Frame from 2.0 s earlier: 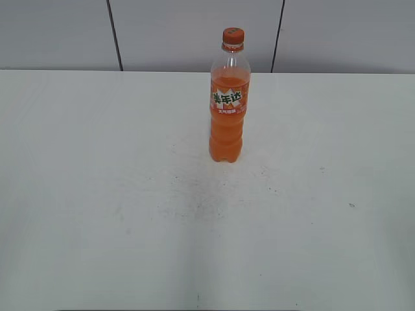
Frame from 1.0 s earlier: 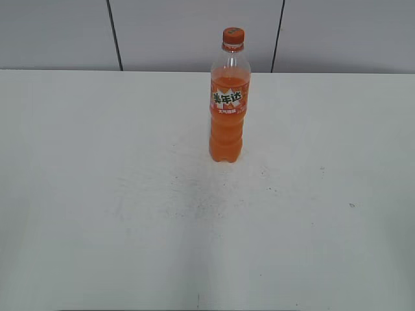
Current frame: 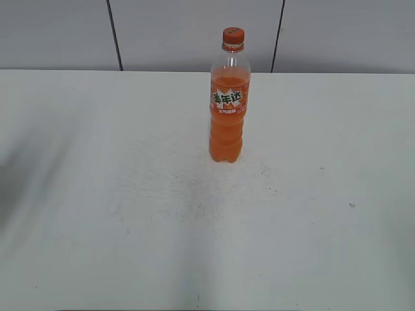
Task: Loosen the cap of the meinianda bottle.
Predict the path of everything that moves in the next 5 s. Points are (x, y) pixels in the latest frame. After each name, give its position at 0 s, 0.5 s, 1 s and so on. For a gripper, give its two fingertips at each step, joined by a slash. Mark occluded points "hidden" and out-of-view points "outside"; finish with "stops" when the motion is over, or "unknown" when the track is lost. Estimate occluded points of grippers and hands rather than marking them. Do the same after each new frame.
orange soda bottle: (228, 104) (228, 104) (228, 104) (228, 104) (228, 104) (229, 105) (225, 109) (218, 124) (210, 141) (209, 142) (209, 146)
orange bottle cap: (233, 36) (233, 36) (233, 36) (233, 36) (233, 36) (233, 38) (229, 42) (222, 56) (215, 73) (213, 75) (213, 78)
robot's left gripper: outside (72, 82)/(96, 97) (126, 84)/(141, 112) (184, 93)/(190, 118) (232, 100)/(237, 122) (245, 105)/(250, 120) (244, 107)/(249, 121) (229, 130)/(233, 149) (225, 141)/(230, 161) (226, 141)/(231, 161) (227, 144)/(231, 165)

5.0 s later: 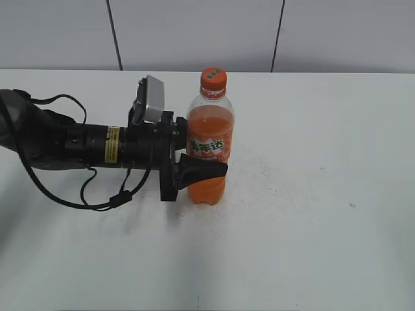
robot's right gripper: outside outside outside outside (414, 33)/outside (298, 14)/(335, 28) (214, 61)/(253, 72) (196, 66)/(233, 75) (190, 75)/(223, 82) (193, 76)/(224, 82) (196, 77)/(225, 82)

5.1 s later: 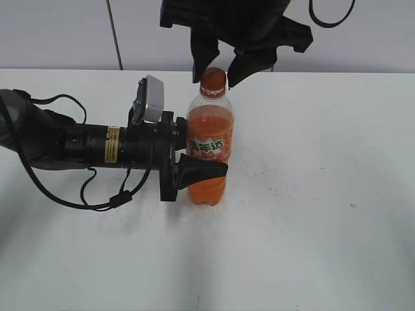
orange bottle cap: (213, 78) (213, 78) (213, 78) hidden hidden hidden (278, 56) (336, 104) (413, 172) (408, 191) (400, 196)
robot's right gripper: (197, 77)/(225, 82) (198, 79)/(224, 82) (199, 81)/(221, 84) (198, 88)/(216, 81) (208, 99)/(213, 83) (217, 87)/(221, 70) (246, 72)/(256, 57) (344, 99)/(361, 94) (403, 179)/outside (392, 198)/(408, 199) (388, 201)/(405, 202)

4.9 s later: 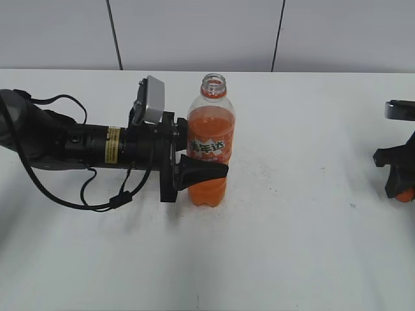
orange bottle cap: (403, 193) (392, 204) stops
robot's left gripper: (228, 145)/(232, 166) (228, 145)/(232, 166) (227, 143)/(231, 163) (227, 136)/(235, 165) (229, 87)/(237, 120) outside/(226, 20) outside outside/(36, 87) outside outside outside
robot's right gripper: (390, 198)/(406, 199) (381, 204)/(407, 206) (376, 181)/(407, 184) (373, 153)/(403, 157) (375, 160)/(405, 164) (390, 106)/outside (409, 69)/outside outside outside outside outside

